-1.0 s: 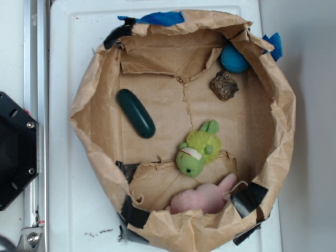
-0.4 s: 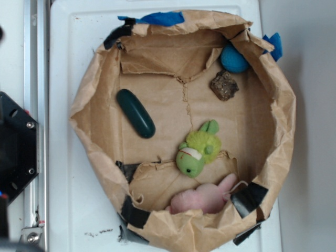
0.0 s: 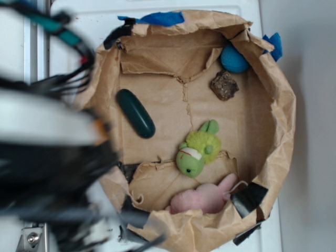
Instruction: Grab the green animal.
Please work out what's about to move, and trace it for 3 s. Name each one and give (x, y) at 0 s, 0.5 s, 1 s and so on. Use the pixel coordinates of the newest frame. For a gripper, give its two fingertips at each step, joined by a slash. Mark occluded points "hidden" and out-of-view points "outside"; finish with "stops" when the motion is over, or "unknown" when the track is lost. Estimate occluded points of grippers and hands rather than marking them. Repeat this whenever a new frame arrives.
green plush animal: (198, 149) (198, 149) (198, 149) (198, 149) (198, 149) (197, 150) (183, 148)
black robot gripper: outside (153, 101)/(175, 143) (154, 100)/(176, 142) (177, 115)/(199, 149) (186, 127)/(209, 156) (189, 138)/(210, 160) (182, 135)/(197, 152)

